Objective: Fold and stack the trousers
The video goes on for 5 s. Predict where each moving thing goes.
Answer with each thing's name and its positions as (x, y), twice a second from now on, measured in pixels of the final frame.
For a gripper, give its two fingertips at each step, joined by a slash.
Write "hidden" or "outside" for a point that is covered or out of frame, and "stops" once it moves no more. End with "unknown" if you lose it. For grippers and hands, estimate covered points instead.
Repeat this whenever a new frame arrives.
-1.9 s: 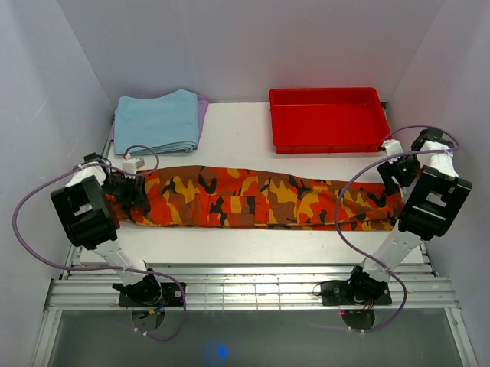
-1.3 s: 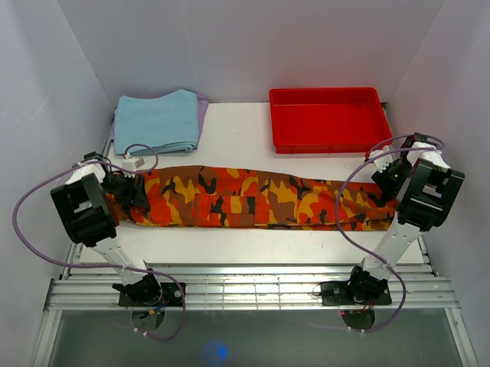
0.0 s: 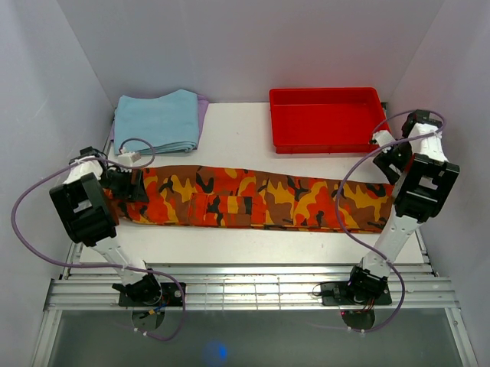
orange camouflage trousers: (247, 200) (245, 200) (247, 200) (250, 199) (253, 198) (253, 197) (256, 199) (262, 202) (263, 209) stops
robot's left gripper: (135, 199)/(149, 200) (110, 185)/(129, 182) (90, 220)/(107, 207) (108, 219)/(115, 209) (109, 191)/(109, 191) (109, 190)/(109, 190) (90, 185)/(108, 181) (161, 175)/(170, 178) (162, 219)/(167, 224) (151, 198)/(169, 211) (144, 177)/(165, 180)
robot's right gripper: (391, 184)/(403, 172) (351, 208)/(360, 199) (361, 221)/(369, 212) (373, 223)/(381, 212) (376, 223)/(383, 212) (377, 223)/(383, 213) (339, 184)/(345, 171) (277, 169)/(281, 158) (236, 173)/(240, 162) (209, 190)/(213, 179) (202, 187)/(206, 178)

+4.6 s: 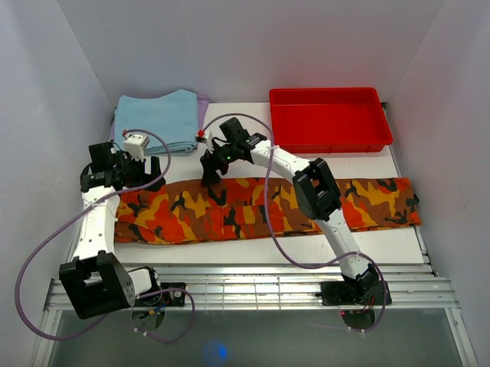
robot's left gripper: (144, 176)/(165, 181) (144, 176)/(165, 176) (150, 175)/(166, 172) (166, 183)/(176, 183) (192, 192)/(202, 195) (202, 199)/(211, 203) (206, 200)/(206, 200) (202, 176)/(202, 176) (192, 152)/(203, 156) (156, 158)/(167, 158) (169, 186)/(174, 185)
robot's right gripper: (201, 185)/(206, 174) (204, 188)/(204, 188) (204, 209)/(204, 208) (212, 208)/(212, 208) (212, 208)/(212, 208) (213, 210)/(213, 210) (212, 211)/(212, 195) (212, 212)/(212, 201) (210, 210)/(209, 196) (205, 209)/(204, 187) (199, 186)/(201, 178)

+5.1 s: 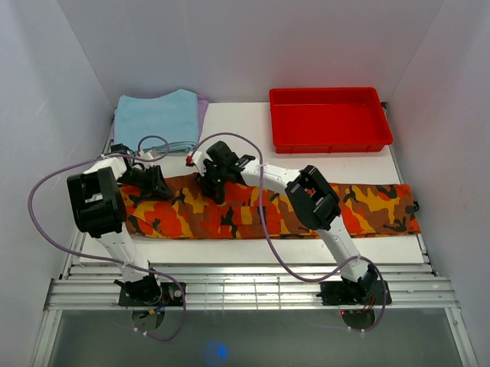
orange camouflage trousers: (259, 209) (255, 205) (247, 200) (247, 200) (247, 200) (247, 200) (248, 199) (243, 198) (237, 197) (230, 198) (228, 199)
robot's left gripper: (168, 199)/(173, 196) (150, 184)/(157, 181) (142, 174)/(151, 172) (150, 193)/(158, 190) (150, 186)/(158, 183) (150, 184)/(158, 181) (142, 181)/(157, 177) (135, 190)/(152, 186) (141, 203)/(155, 200) (145, 210)/(158, 207) (145, 211)/(159, 207)
robot's right gripper: (204, 195)/(206, 191) (213, 193)/(221, 181) (282, 192)/(292, 183) (368, 194)/(387, 194) (393, 218)/(414, 221) (386, 220)/(395, 222) (405, 209)/(405, 209) (381, 171)/(381, 171) (288, 167)/(288, 167) (255, 185)/(255, 185) (242, 192)/(242, 192)

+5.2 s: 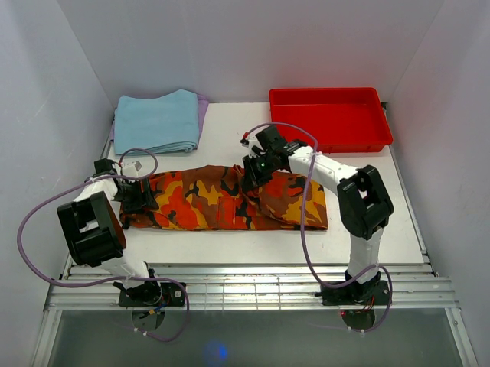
orange camouflage trousers: (227, 199) (227, 199) (225, 199) (224, 199) (224, 199) (226, 199) (245, 198) (267, 196) (258, 195) (246, 194) (241, 195)
robot's left gripper: (145, 211)/(159, 207) (145, 211)/(159, 207) (149, 191)/(162, 189) (153, 195)/(165, 191) (149, 199)/(161, 193) (145, 196)/(157, 190) (136, 205)/(149, 198) (159, 207)/(169, 200) (174, 208)/(174, 208) stops
robot's right gripper: (243, 191)/(243, 191) (224, 191)/(236, 188) (278, 181)/(285, 177) (325, 206)/(336, 206) (317, 204)/(325, 207) (318, 206)/(318, 206) (360, 188)/(360, 188) (336, 180)/(337, 180) (314, 172)/(314, 172) (263, 169)/(263, 169) (230, 177)/(230, 177)

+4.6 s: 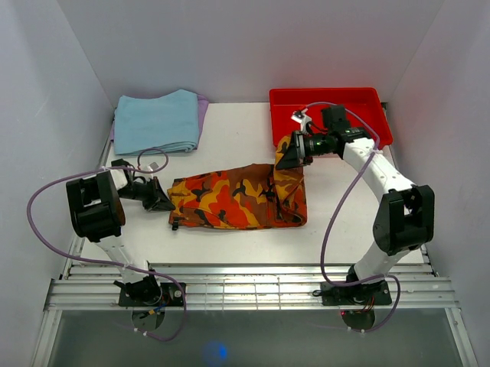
orange camouflage trousers: (243, 194) (240, 195) (236, 195) (229, 196) (221, 196) (219, 197) (218, 197) (213, 196) stops
robot's left gripper: (175, 208)/(175, 208) (177, 208)/(177, 208) (178, 208)/(178, 208) (178, 208)/(178, 208) (179, 208)/(179, 208) (179, 208)/(179, 208) (171, 209)/(173, 207) (152, 205)/(158, 197) (156, 184)/(161, 181) (172, 214)/(175, 209) (160, 194)/(167, 189)
robot's right gripper: (275, 167)/(275, 167) (236, 177)/(236, 177) (216, 177)/(217, 177) (199, 184)/(199, 184) (185, 186)/(185, 186) (179, 189)/(179, 189) (177, 189)/(177, 189) (168, 185)/(176, 188) (232, 157)/(237, 156) (232, 197)/(238, 199) (230, 174)/(239, 171)

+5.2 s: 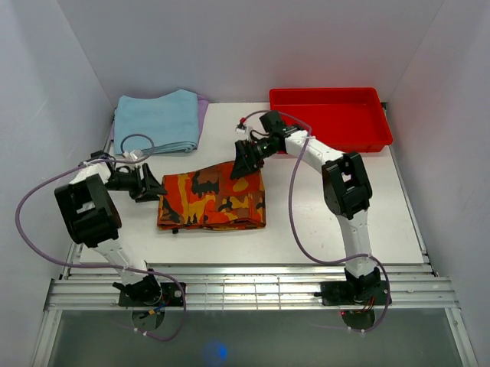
orange camouflage trousers: (214, 197) (213, 197) (209, 194) (209, 194) (210, 189) (210, 189) (210, 189) (210, 187) (207, 185) (204, 184) (201, 184)
robot's left gripper: (161, 198)/(168, 192) (174, 184)/(180, 178) (165, 167)/(172, 163) (162, 187)/(177, 183) (150, 210)/(161, 196) (154, 229)/(159, 208) (176, 232)/(180, 211) (173, 221)/(175, 210) (171, 210)/(172, 206) (169, 209)/(170, 204) (166, 210)/(167, 206)
robot's right gripper: (230, 178)/(239, 176) (231, 167)/(239, 165) (237, 150)/(249, 143) (243, 212)/(248, 203) (246, 196)/(258, 182) (261, 189)/(278, 180) (253, 196)/(268, 199) (248, 194)/(261, 203) (246, 193)/(259, 200) (244, 192)/(251, 196) (244, 199)/(259, 208)

